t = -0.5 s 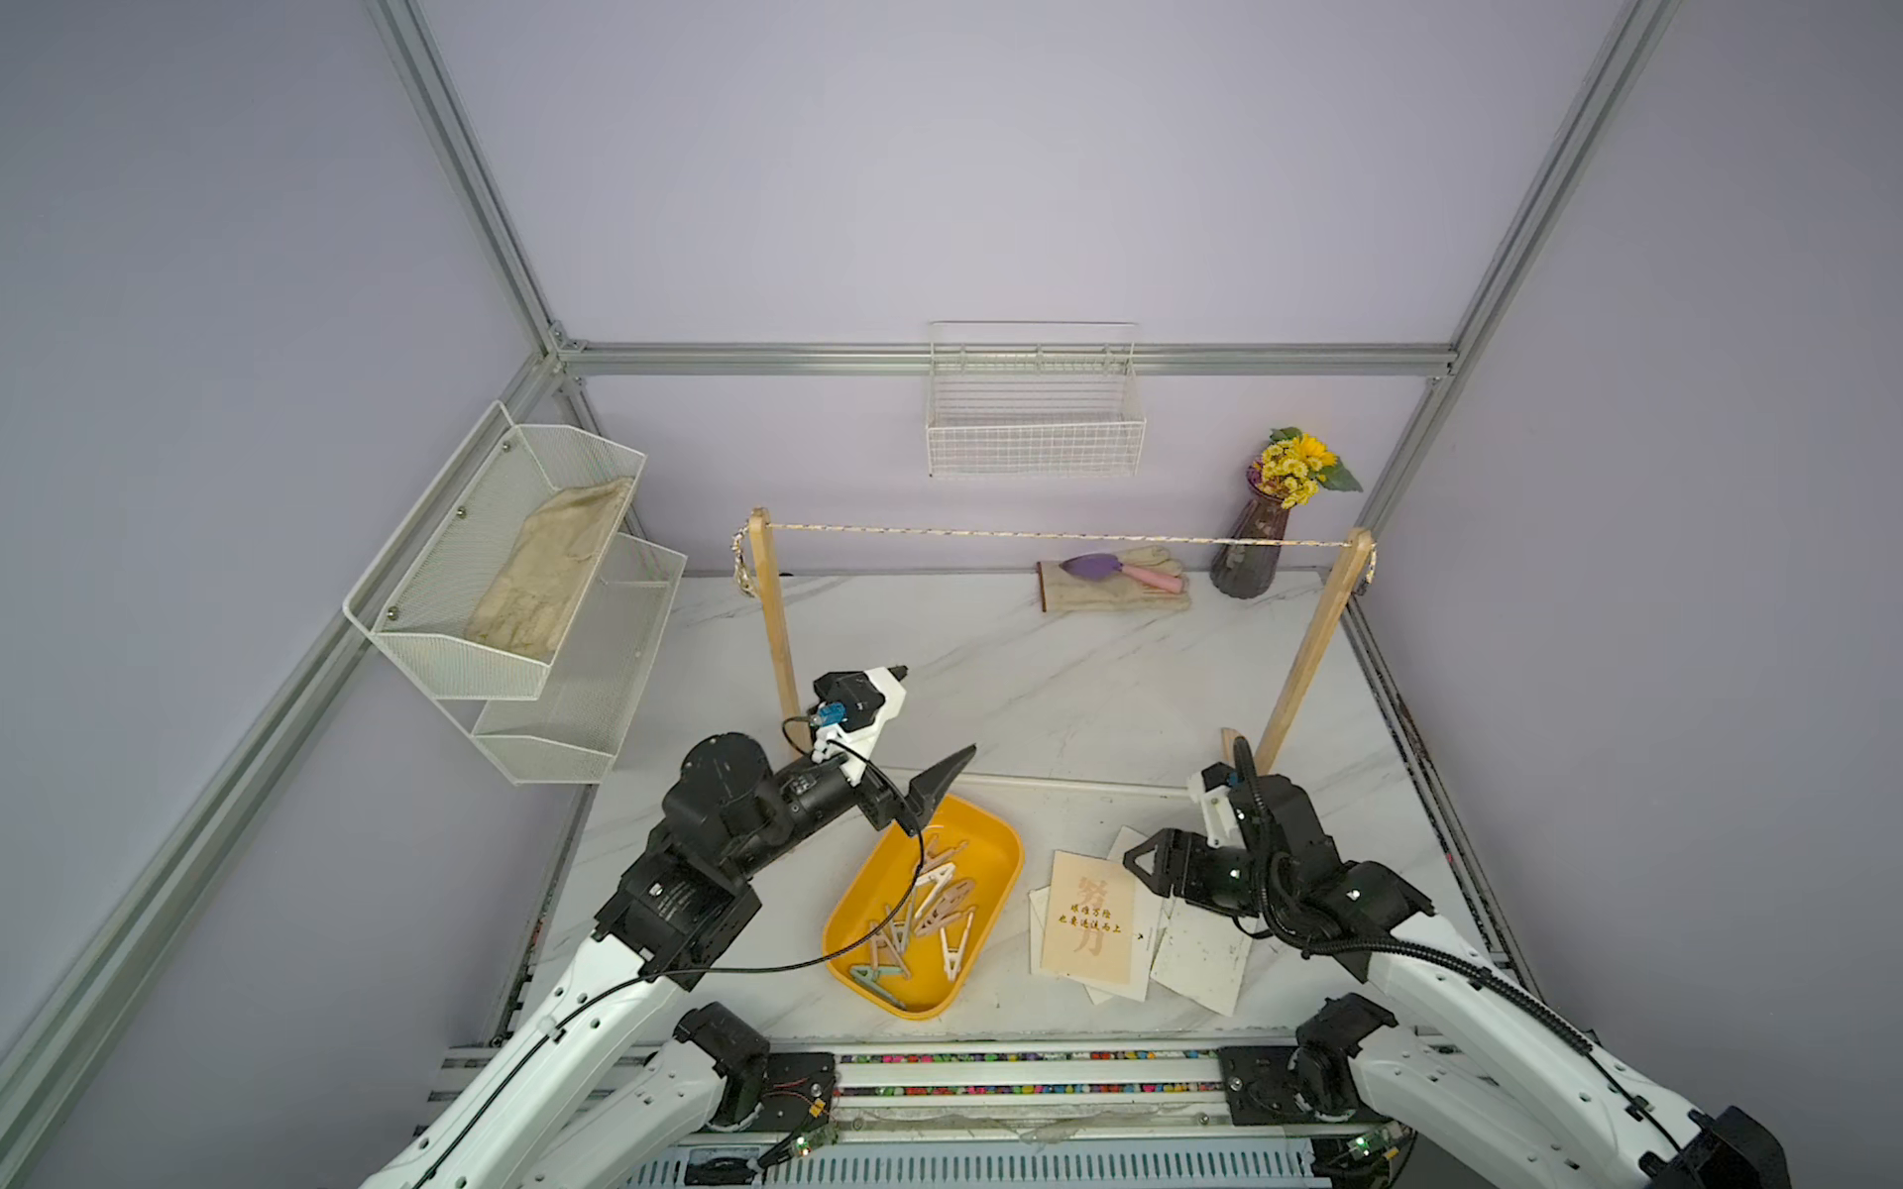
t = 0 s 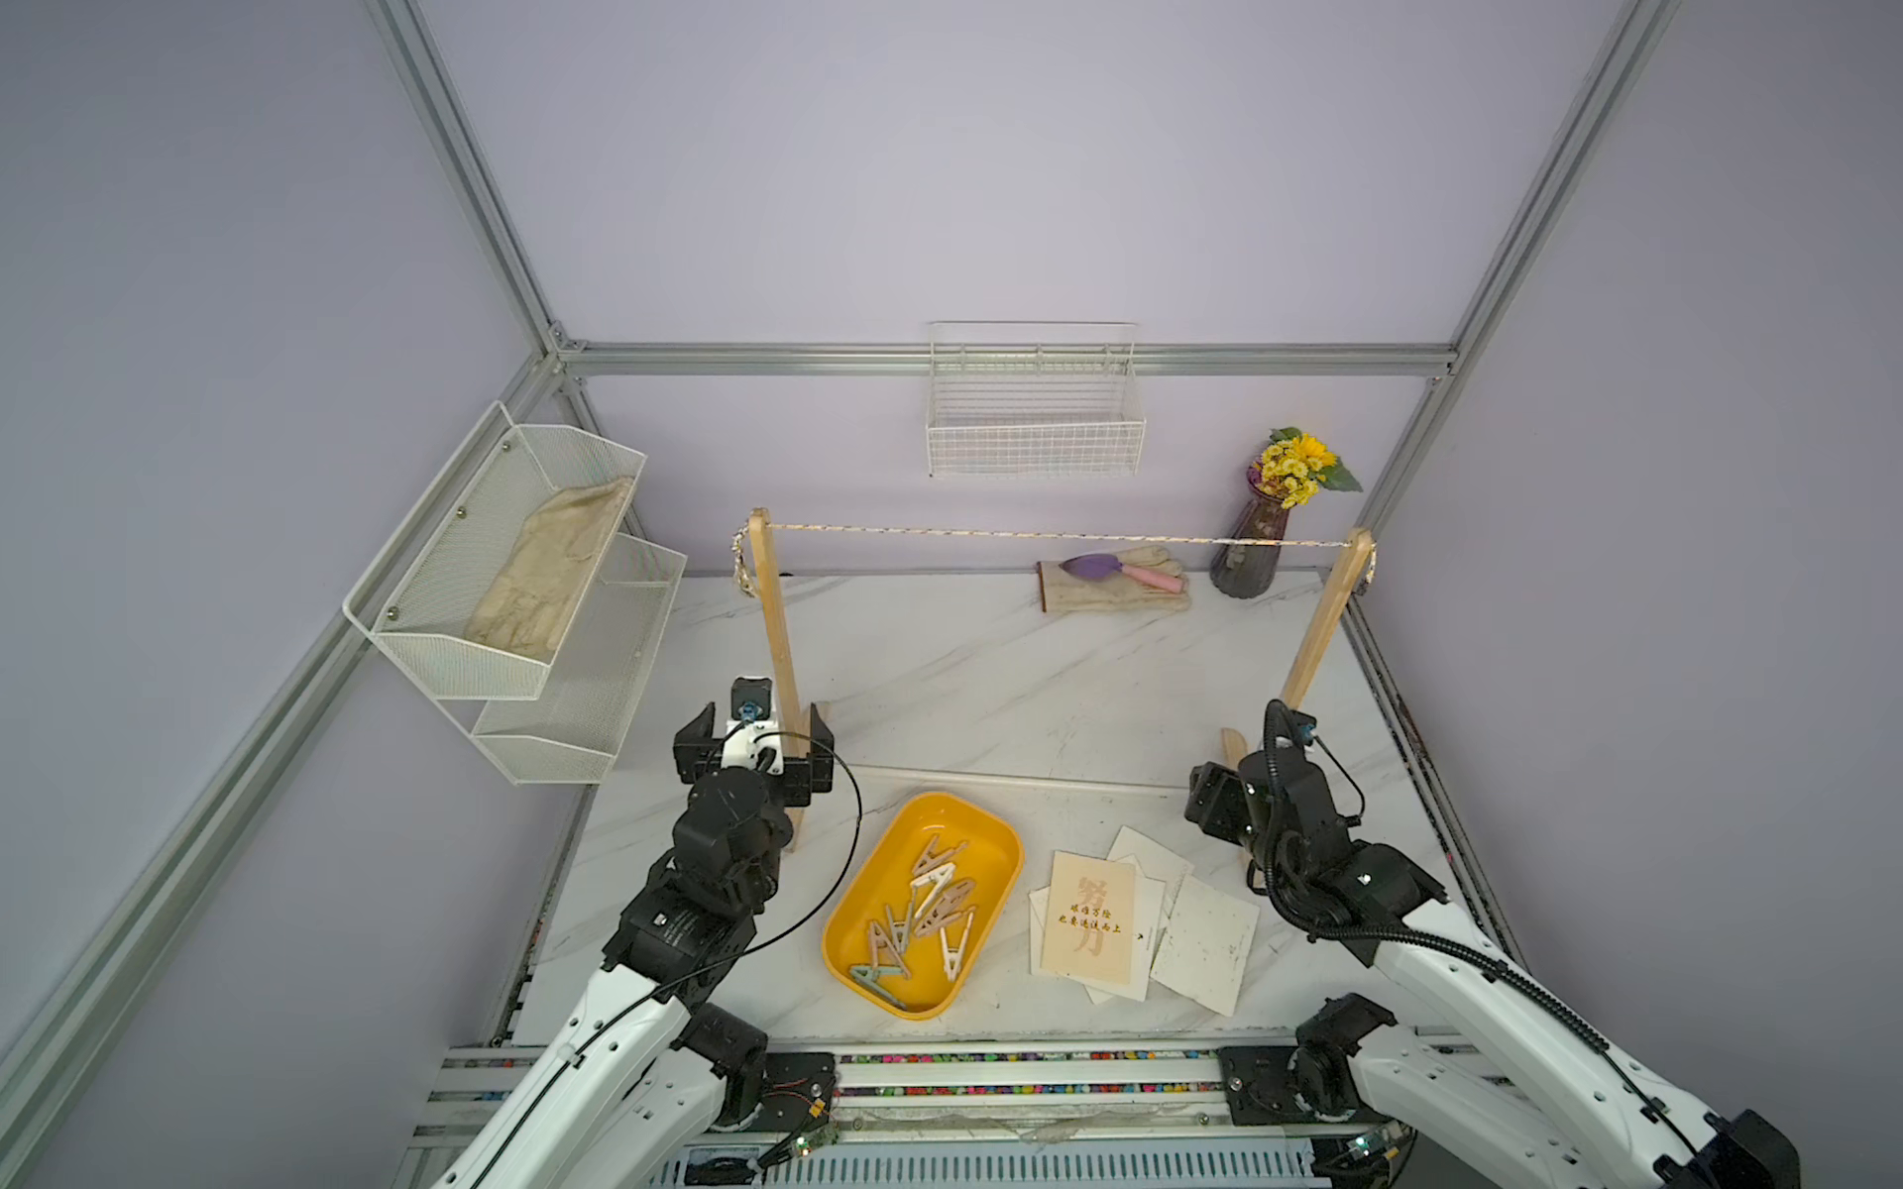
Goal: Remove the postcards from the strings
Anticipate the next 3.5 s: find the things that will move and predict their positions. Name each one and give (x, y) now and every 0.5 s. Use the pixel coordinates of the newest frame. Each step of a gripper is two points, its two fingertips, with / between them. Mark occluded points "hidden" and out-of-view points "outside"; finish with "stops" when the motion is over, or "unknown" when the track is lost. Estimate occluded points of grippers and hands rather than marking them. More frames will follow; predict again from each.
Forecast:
wooden stand with string: (1047, 663) (1041, 655) (1035, 647) (1019, 636) (987, 621) stops
robot's left gripper: (716, 706)/(810, 709) (696, 745)/(782, 735) (716, 743)/(796, 737) (732, 741)/(805, 741) stops
robot's right gripper: (1198, 772)/(1256, 792) (1217, 748)/(1284, 756) (1209, 735)/(1274, 736) (1185, 726)/(1242, 723) (1160, 724)/(1211, 712) (1155, 722)/(1203, 709) (1174, 725)/(1225, 714) (1188, 709)/(1251, 705)

